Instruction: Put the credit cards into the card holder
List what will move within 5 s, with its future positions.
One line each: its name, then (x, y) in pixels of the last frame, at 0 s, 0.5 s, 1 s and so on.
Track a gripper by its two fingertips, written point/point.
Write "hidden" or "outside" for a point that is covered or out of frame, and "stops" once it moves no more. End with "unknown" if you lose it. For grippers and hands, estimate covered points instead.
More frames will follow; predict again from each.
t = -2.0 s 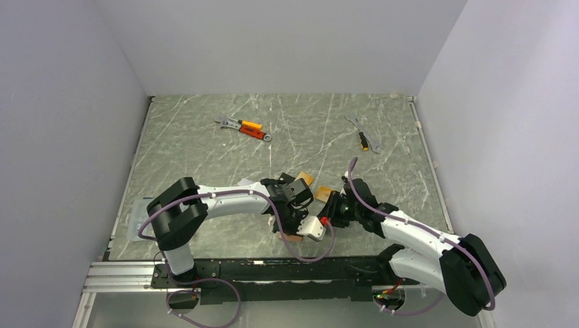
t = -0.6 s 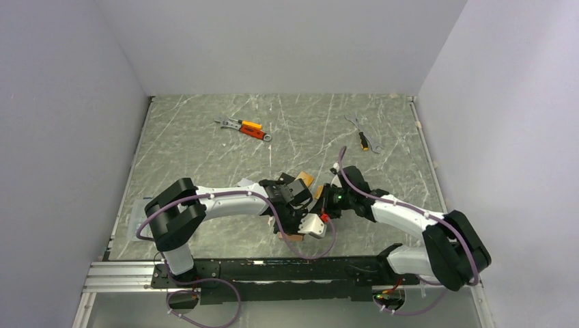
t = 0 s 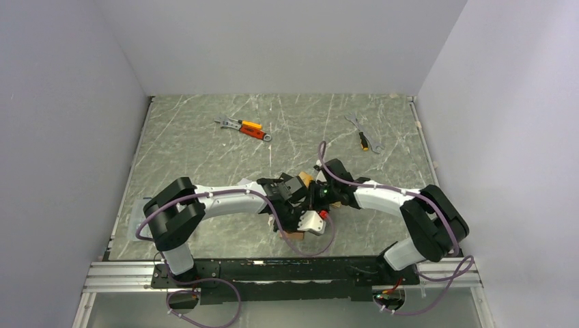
robot's left gripper: (291, 232)/(291, 232) (285, 214)/(283, 221) (281, 223)/(278, 228) (284, 225)/(282, 229) stops

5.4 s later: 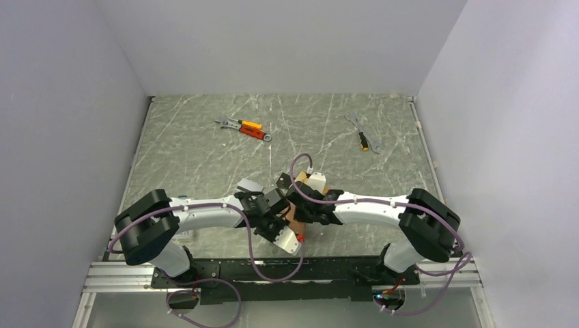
brown leather card holder: (293, 221) (291, 224) (289, 228) (289, 230) (300, 232) (311, 233) stops
robot's left gripper: (276, 232)/(275, 232) (259, 230)/(258, 231) (248, 227)/(247, 229) (242, 186)/(243, 190) (240, 186)/(241, 191) (241, 187)/(241, 190) (270, 222)/(269, 225) (282, 239)/(280, 242) (290, 245)/(288, 248) (295, 241)/(293, 244) (296, 241)/(294, 244)
robot's right gripper: (298, 218)/(298, 218) (294, 225)/(294, 225) (285, 228)/(285, 228) (288, 234)/(299, 234) (293, 219)/(315, 218) (301, 208)/(322, 211) (313, 233)/(328, 236) (320, 231)/(325, 232) (326, 231)/(326, 231) (320, 228)/(320, 228) (315, 228)/(315, 228)

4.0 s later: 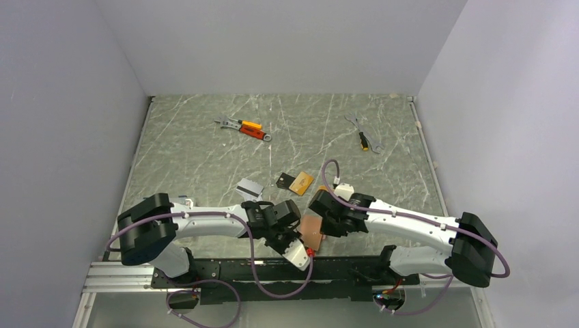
robot's right gripper: (326, 231)/(326, 231) (319, 228)/(320, 228) (315, 228)/(315, 228) (315, 231)/(315, 231) (313, 230)/(313, 230) (312, 231)/(312, 231) (312, 229)/(313, 229) (315, 228)/(326, 230) (318, 229)/(322, 230) stops

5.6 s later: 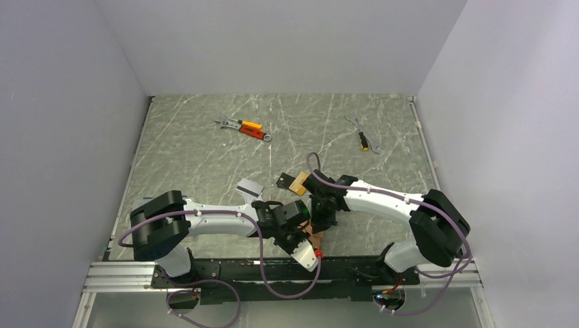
robot's left gripper: (299, 245)/(298, 247) (299, 245)/(298, 247) (299, 245)/(298, 247) (299, 245)/(298, 247) (298, 245)/(297, 247) (298, 245)/(297, 246) (289, 198)/(280, 224) (223, 141)/(235, 167) (188, 135)/(211, 148) (187, 159)/(209, 166) (191, 157)/(213, 164)
robot's right gripper: (313, 231)/(313, 231) (313, 232)/(313, 232) (312, 232)/(312, 232) (312, 233)/(312, 233) (311, 233)/(311, 233) (311, 234)/(311, 234) (305, 224)/(310, 226) (280, 189)/(302, 192) (304, 134)/(327, 140) (370, 158)/(393, 167) (381, 161)/(404, 172)

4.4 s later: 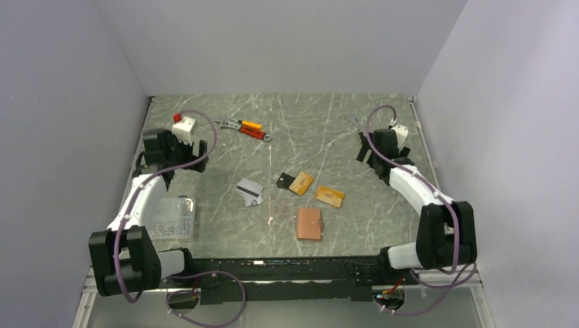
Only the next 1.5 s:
robot's right gripper: (366, 155)/(389, 165) (380, 162)/(403, 172) stops

